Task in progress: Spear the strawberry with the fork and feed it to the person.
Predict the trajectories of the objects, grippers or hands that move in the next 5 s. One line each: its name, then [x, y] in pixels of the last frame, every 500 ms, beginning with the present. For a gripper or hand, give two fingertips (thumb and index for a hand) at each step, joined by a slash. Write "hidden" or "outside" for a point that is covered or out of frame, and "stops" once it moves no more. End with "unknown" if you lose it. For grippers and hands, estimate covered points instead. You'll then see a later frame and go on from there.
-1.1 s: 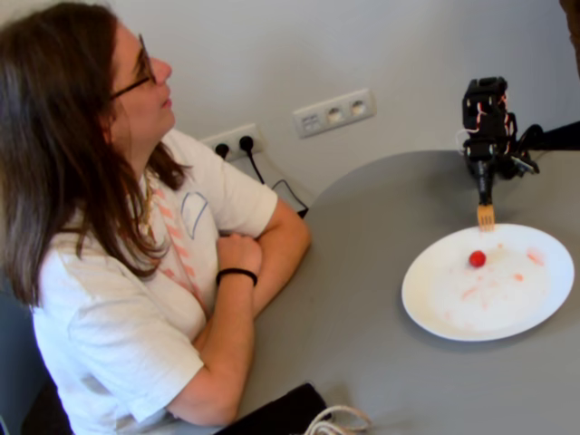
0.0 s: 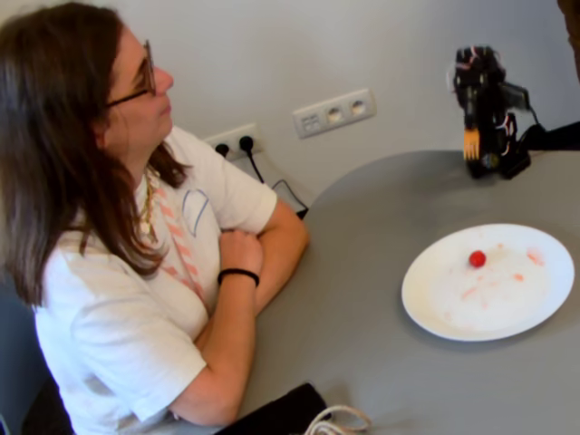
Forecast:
red strawberry: [478, 259] [478, 259] [478, 259] [477, 259] [477, 260] [474, 256] [462, 223] [429, 154] [377, 85] [310, 67] [234, 83]
small wooden fork: [471, 138] [472, 171] [472, 205] [473, 226] [475, 239] [473, 244] [462, 210] [433, 138] [388, 69] [325, 52] [251, 68]
black robot gripper: [470, 130]/[472, 134] [471, 165]/[473, 166] [472, 201]/[473, 198] [473, 223]/[474, 218] [475, 236]/[476, 231] [473, 242]/[474, 237] [461, 206]/[463, 203] [432, 132]/[435, 133] [387, 65]/[389, 73] [325, 48]/[325, 59] [251, 64]/[250, 77]
human hand on the left: [222, 237]/[228, 231] [226, 236]/[233, 230] [230, 235]/[237, 230] [231, 235]/[238, 229] [231, 235]/[238, 229] [231, 235]/[238, 229] [231, 235]/[238, 229] [232, 233]/[239, 227] [234, 229]/[240, 223] [238, 228]/[244, 222] [244, 230]/[250, 224]

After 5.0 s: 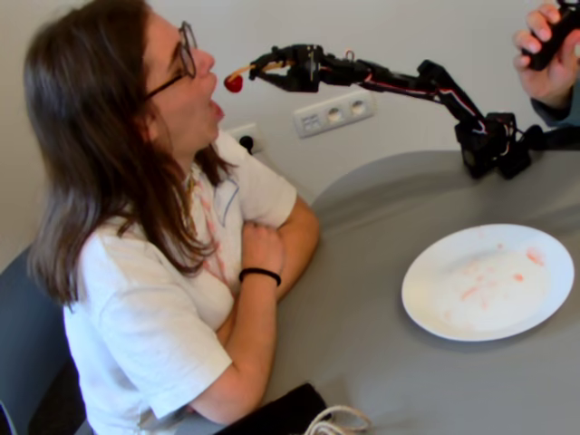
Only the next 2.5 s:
red strawberry: [234, 83] [225, 92] hidden hidden hidden hidden
small wooden fork: [251, 68] [246, 80] [241, 93] [288, 0] hidden hidden
black control handle: [555, 36] [538, 80] [567, 34] hidden hidden hidden
black robot gripper: [251, 64]/[250, 77] [239, 78]/[238, 91] [243, 89]/[244, 101] [302, 0]/[303, 4] outside outside
human hand on the right: [576, 34]/[557, 18] [551, 86]/[527, 75] [578, 41]/[573, 7] outside outside outside

